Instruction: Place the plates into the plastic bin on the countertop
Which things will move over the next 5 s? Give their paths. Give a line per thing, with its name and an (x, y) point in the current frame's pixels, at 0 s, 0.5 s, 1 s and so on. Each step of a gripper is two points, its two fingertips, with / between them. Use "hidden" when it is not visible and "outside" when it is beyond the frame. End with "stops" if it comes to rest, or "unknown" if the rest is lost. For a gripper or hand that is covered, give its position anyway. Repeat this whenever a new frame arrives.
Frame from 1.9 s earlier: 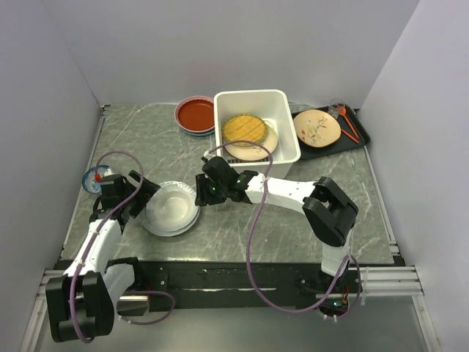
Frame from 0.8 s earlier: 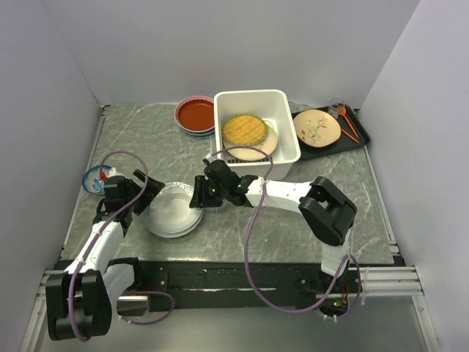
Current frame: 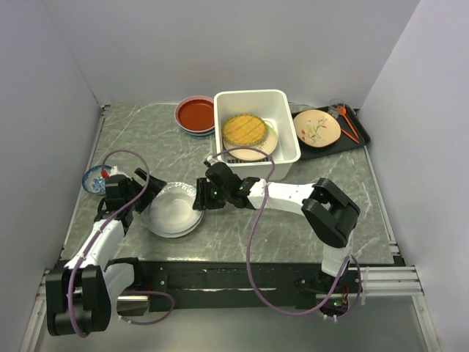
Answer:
small white fluted plate: (174, 208) (174, 208) (175, 208) (176, 209) (178, 211) (179, 213) (185, 213) (198, 206) (195, 197) (221, 163) (243, 134)
robot's left gripper: (152, 198)/(165, 183) (152, 199)/(166, 183) (156, 198)/(170, 183) (161, 201)/(175, 187) (160, 201)/(175, 186) (150, 197)/(166, 182) (148, 192)/(164, 176) (146, 191)/(163, 175) (144, 195)/(160, 179) (155, 195)/(171, 179) (157, 196)/(172, 181)
robot's right gripper: (194, 207)/(204, 206) (193, 209)/(202, 208) (191, 208)/(199, 208) (191, 208)/(195, 208) (195, 206)/(195, 206) (192, 208)/(192, 208) (202, 207)/(203, 207) (218, 202)/(218, 202) (213, 190)/(214, 190) (242, 164)/(243, 164) (261, 128)/(262, 128)

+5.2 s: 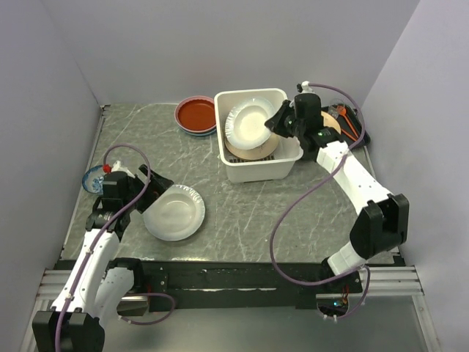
small white fluted plate: (251, 124) (252, 128) (247, 136) (248, 138) (249, 140) stops
robot's right gripper: (267, 123)/(268, 123) (268, 130)/(269, 131) (262, 136)/(263, 136) (261, 137)/(266, 140) (262, 132)/(275, 138) (252, 120)/(267, 125) (227, 154)/(244, 156) (215, 191)/(232, 193) (198, 208)/(211, 211) (194, 217)/(204, 221) (195, 220)/(201, 224)

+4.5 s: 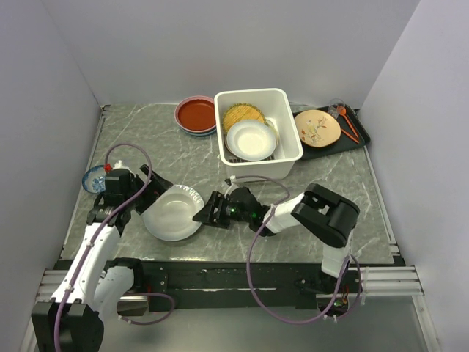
large white fluted plate: (174, 213) (173, 212) (172, 212) (173, 212) (174, 213) (185, 214) (200, 210) (202, 200) (203, 189) (224, 168) (235, 150)
robot's right gripper: (194, 217)/(204, 221) (195, 221)/(200, 224) (191, 220)/(192, 221) (193, 221)/(193, 221) (193, 220)/(193, 220) (201, 222)/(201, 222) (220, 222)/(220, 222) (219, 210)/(219, 210) (221, 202)/(221, 202) (241, 184)/(241, 184) (250, 161)/(250, 161)

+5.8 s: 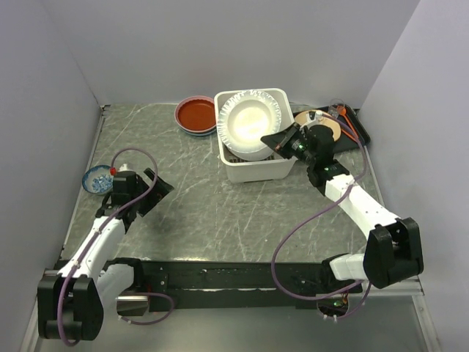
large white fluted plate: (249, 122) (256, 120) (252, 123) (251, 129) (252, 135) stops
robot's left gripper: (156, 203)/(172, 187) (157, 202)/(173, 187) (155, 204)/(171, 189) (156, 205)/(172, 189) (156, 196)/(172, 180) (164, 166)/(179, 151) (178, 140)/(190, 126) (185, 131)/(196, 118) (185, 133)/(196, 121) (177, 138)/(191, 127) (172, 147)/(189, 137)
robot's right gripper: (263, 138)/(263, 138) (268, 136)/(268, 136) (264, 138)/(264, 138) (264, 140)/(264, 140) (260, 138)/(267, 146) (274, 132)/(289, 141) (281, 146)/(296, 154) (282, 148)/(299, 155) (281, 150)/(298, 158) (279, 154)/(295, 161) (279, 154)/(295, 161)

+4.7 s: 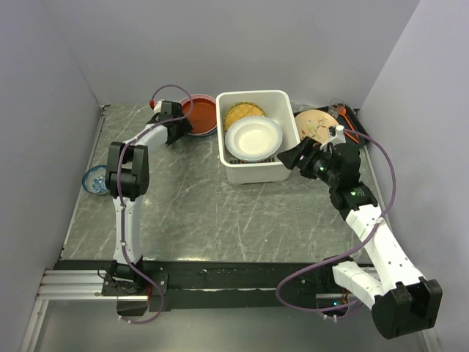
red scalloped plate: (198, 115) (195, 126) (192, 136) (194, 152) (200, 171) (202, 189) (202, 200) (201, 200) (199, 200) (200, 199) (203, 197)
pink plate: (198, 115) (195, 124) (191, 134) (193, 150) (199, 170) (202, 188) (202, 199) stops
blue plate: (198, 117) (194, 121) (190, 128) (187, 131) stops
robot's left gripper: (174, 142)/(189, 131) (172, 153)/(189, 144) (172, 166)/(190, 157) (174, 178)/(193, 170) (182, 196)/(203, 190) (185, 213)/(206, 207) (174, 224)/(197, 216) (174, 199)/(193, 191) (169, 192)/(187, 185) (174, 200)/(191, 194) (184, 200)/(186, 199)
robot's right gripper: (279, 154)/(295, 161) (279, 155)/(295, 161) (278, 158)/(293, 164) (277, 159)/(293, 164) (272, 162)/(287, 167) (256, 181)/(271, 183) (235, 203)/(251, 203) (221, 210)/(236, 210) (218, 206)/(233, 206) stops

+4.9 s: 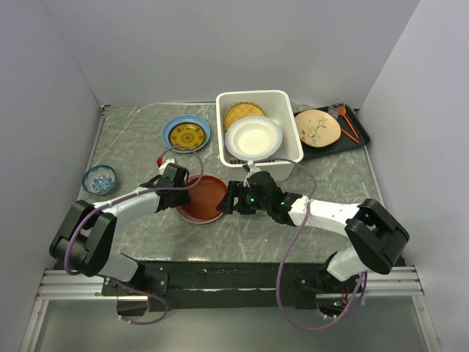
red scalloped plate: (203, 197) (205, 196) (206, 187) (211, 191) (219, 193) (219, 189) (215, 172) (229, 141) (244, 124) (250, 126) (251, 131)
robot's left gripper: (182, 200)/(188, 198) (185, 199)/(185, 199) (181, 190)/(181, 190) (188, 194)/(188, 194) (191, 197)/(195, 196) (185, 197)/(204, 192) (172, 195)/(191, 188) (177, 198)/(196, 192) (183, 200)/(201, 194) (178, 201)/(197, 195) (177, 203)/(195, 196)
robot's right gripper: (217, 208)/(233, 208) (217, 207)/(233, 207) (217, 204)/(232, 205) (220, 198)/(233, 201) (232, 199)/(233, 200) (235, 199)/(236, 199) (224, 175)/(226, 176) (240, 150)/(242, 150) (257, 129)/(258, 130) (261, 133)/(262, 134) (256, 137)/(268, 143)

